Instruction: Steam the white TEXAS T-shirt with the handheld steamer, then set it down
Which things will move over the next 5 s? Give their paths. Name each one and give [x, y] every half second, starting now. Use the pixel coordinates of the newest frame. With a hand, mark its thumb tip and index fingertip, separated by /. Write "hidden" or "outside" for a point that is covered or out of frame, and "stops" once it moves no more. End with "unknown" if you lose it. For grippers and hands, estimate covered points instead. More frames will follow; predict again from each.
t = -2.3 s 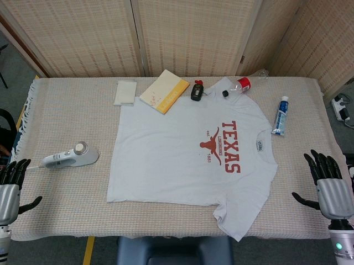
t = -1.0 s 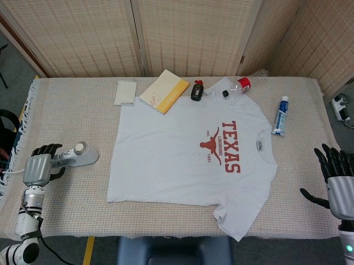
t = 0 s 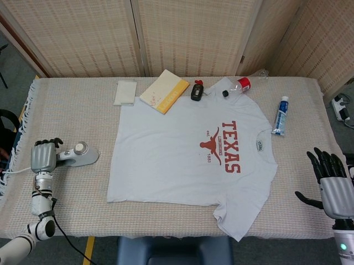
white handheld steamer: [73, 156] [75, 150] [85, 147] [120, 155] [143, 158] [144, 155] [121, 144] [107, 135] [138, 157] [136, 162] [116, 156]
left robot hand: [64, 162]/[63, 143] [67, 156]/[63, 141] [77, 152]/[72, 141] [110, 158]/[107, 146] [134, 159]/[133, 148] [138, 156]/[137, 145] [115, 147]/[113, 136] [100, 140]/[95, 129] [130, 158]/[129, 147] [128, 163]/[129, 153] [109, 159]/[108, 148]
right robot hand: [295, 192]/[308, 152] [270, 192]/[270, 163] [246, 192]/[236, 173] [229, 192]/[215, 178] [226, 190]/[212, 177] stops

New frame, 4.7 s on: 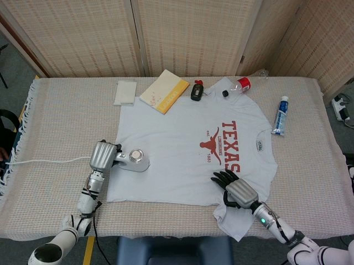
white handheld steamer: [127, 160] [109, 153] [133, 170] [123, 172] [113, 156] [135, 155] [141, 157] [135, 164] [133, 178] [119, 177] [86, 155]
left robot hand: [119, 162]/[119, 151] [102, 157]/[101, 146] [124, 172]/[127, 161] [114, 174]/[117, 163] [105, 160]/[106, 148] [127, 156]/[129, 146] [134, 159]/[136, 148] [127, 166]/[129, 155] [123, 179]/[128, 169] [109, 179]/[114, 168] [79, 160]/[77, 148]
right robot hand: [225, 191]/[211, 178] [226, 190]/[211, 178] [227, 191]/[212, 178] [227, 191]/[213, 178] [227, 191]/[213, 178] [228, 192]/[214, 179] [228, 192]/[214, 179] [229, 192]/[215, 179] [230, 192]/[215, 179] [231, 192]/[216, 179] [233, 189]/[218, 174]

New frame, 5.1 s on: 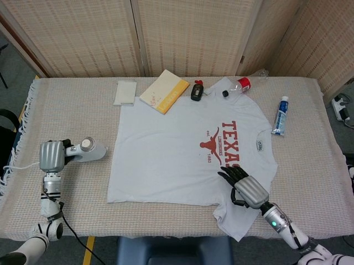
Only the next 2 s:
left robot hand: [74, 157]/[71, 145] [73, 160]/[68, 133] [66, 165]/[56, 133] [48, 181]/[34, 149] [41, 195]/[29, 164]
right robot hand: [233, 188]/[218, 173] [238, 192]/[235, 163] [257, 194]/[258, 155] [279, 195]/[280, 156] [289, 198]/[294, 160]

